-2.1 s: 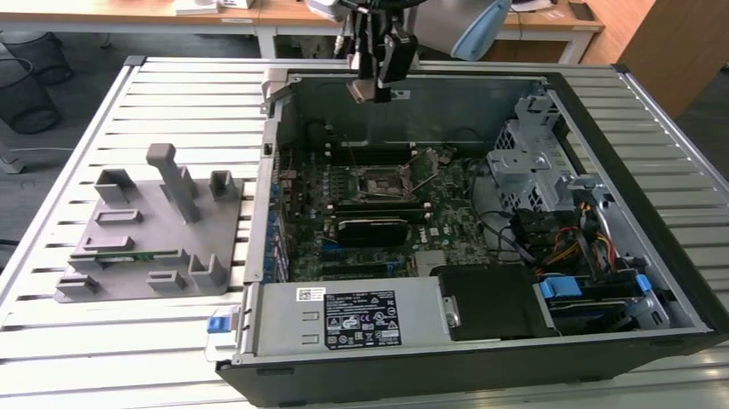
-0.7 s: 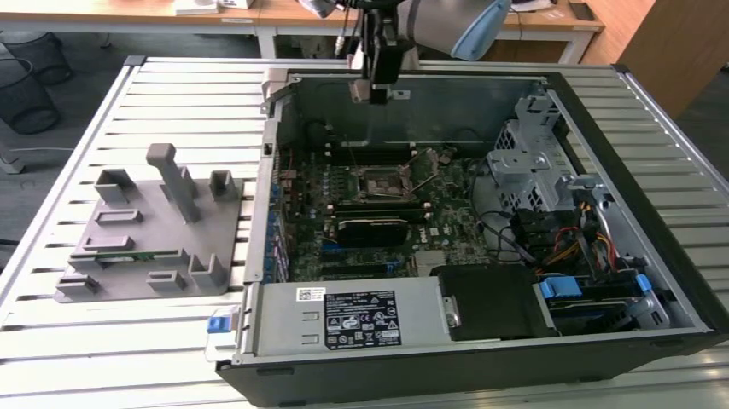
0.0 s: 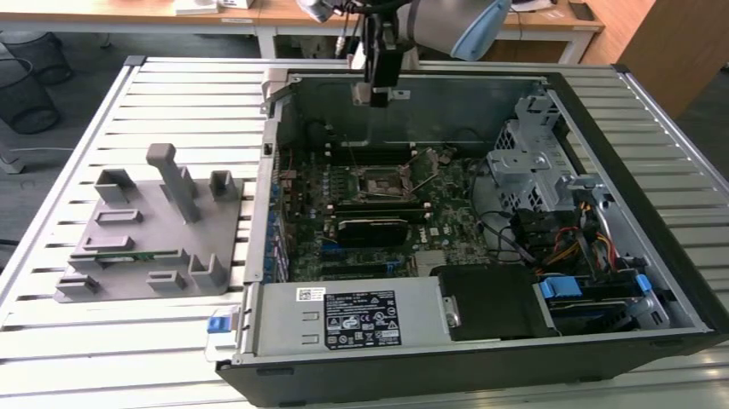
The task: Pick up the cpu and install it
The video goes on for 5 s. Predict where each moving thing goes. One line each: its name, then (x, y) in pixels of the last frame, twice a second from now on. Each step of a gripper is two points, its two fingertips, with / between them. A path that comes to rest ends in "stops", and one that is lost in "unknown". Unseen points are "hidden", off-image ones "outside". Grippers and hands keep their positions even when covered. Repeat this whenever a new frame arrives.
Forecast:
square silver CPU chip: (368, 93) (368, 96) (369, 100) (370, 106) (371, 110) (373, 114) (375, 117) (375, 121) (375, 125) (375, 129) (375, 132)
gripper: (377, 111)/(372, 91) (378, 113)/(373, 93) (378, 117)/(374, 97) (378, 122)/(374, 102) (378, 128)/(374, 107) (382, 131)/(378, 111) (382, 134)/(378, 114) (382, 139)/(377, 119) (382, 143)/(377, 123) (381, 147)/(377, 127) (381, 149)/(377, 129)

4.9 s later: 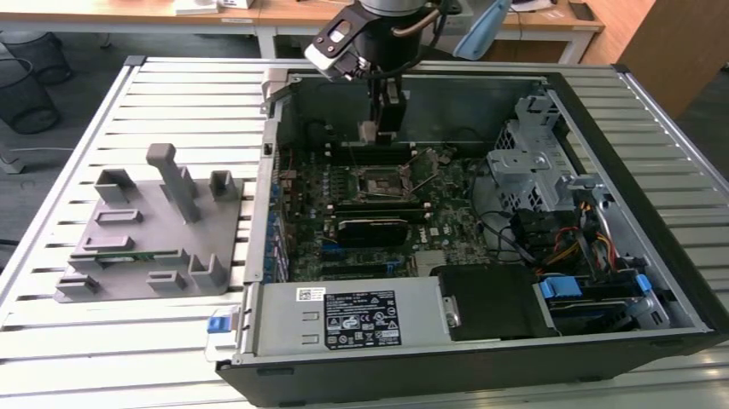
square silver CPU chip: (375, 132) (376, 135) (376, 137) (377, 140) (378, 143) (379, 145) (379, 149) (379, 152) (379, 155) stops
gripper: (381, 149)/(377, 128) (381, 151)/(377, 131) (381, 155)/(377, 134) (381, 158)/(377, 138) (383, 160)/(378, 139) (385, 161)/(380, 141) (384, 165)/(380, 144) (384, 169)/(379, 148) (383, 171)/(379, 151) stops

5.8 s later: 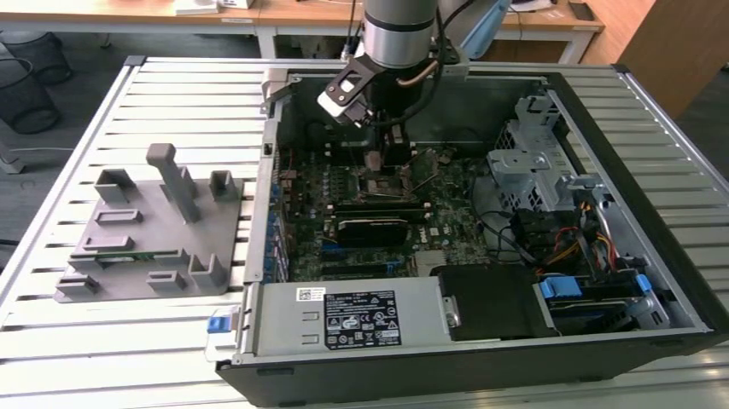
square silver CPU chip: (380, 160) (380, 163) (380, 166) (380, 167) (380, 169) (381, 170) (382, 172) stops
gripper: (386, 178)/(381, 157) (385, 182)/(381, 161) (385, 183)/(381, 163) (385, 185)/(381, 164) (385, 186)/(381, 166) (386, 187)/(381, 167) (387, 189)/(383, 169) stops

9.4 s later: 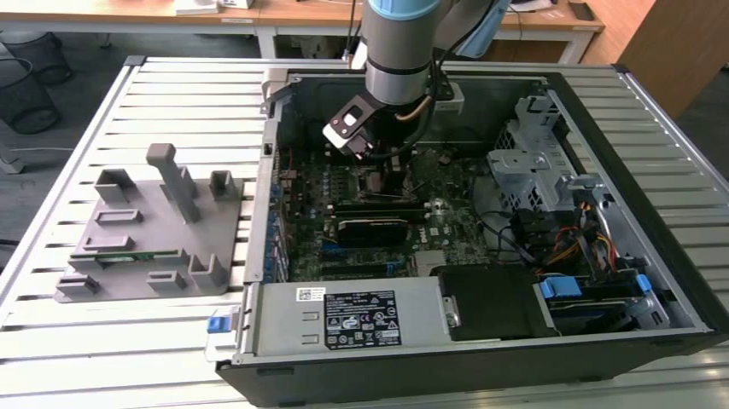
gripper: (385, 198)/(382, 178) (385, 198)/(382, 178) (386, 200)/(382, 176) (386, 198)/(382, 175) (386, 195)/(383, 175) (385, 190)/(384, 179) (385, 184)/(384, 182) (385, 182)/(385, 181) stops

